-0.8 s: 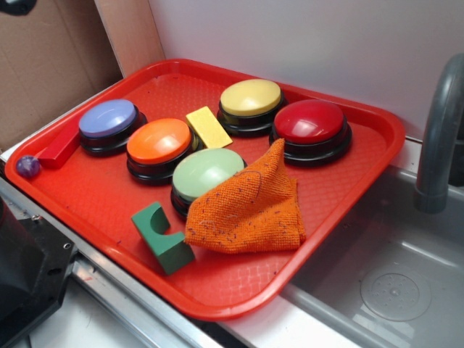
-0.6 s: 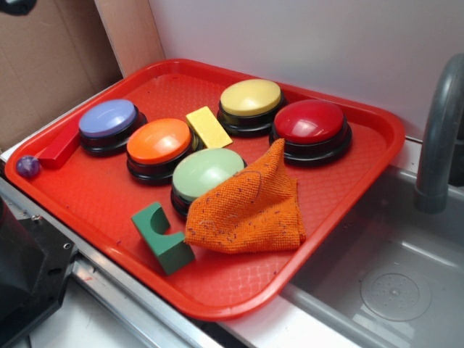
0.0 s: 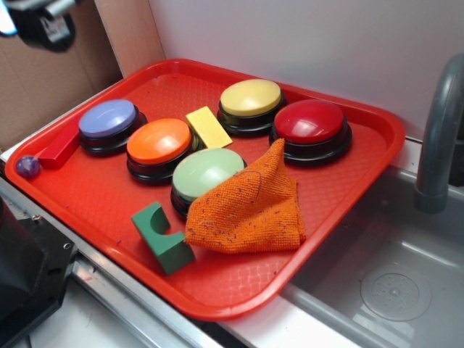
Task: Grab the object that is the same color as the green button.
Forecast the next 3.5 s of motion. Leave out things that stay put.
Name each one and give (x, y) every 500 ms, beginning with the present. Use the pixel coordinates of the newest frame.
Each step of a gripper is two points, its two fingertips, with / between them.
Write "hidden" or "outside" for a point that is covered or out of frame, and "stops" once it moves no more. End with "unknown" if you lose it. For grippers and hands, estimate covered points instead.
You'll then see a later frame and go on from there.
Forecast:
green arch block: (162, 240) (162, 240) (162, 240) (162, 240) (159, 241) (159, 241) (158, 242) (144, 211)
robot's right gripper: (22, 38)/(63, 48) (83, 103)/(134, 111) (99, 162)/(156, 170) (109, 205)/(167, 207) (109, 222)/(165, 219) (130, 231)/(181, 227) (146, 232)/(183, 229) (142, 205)/(168, 205)

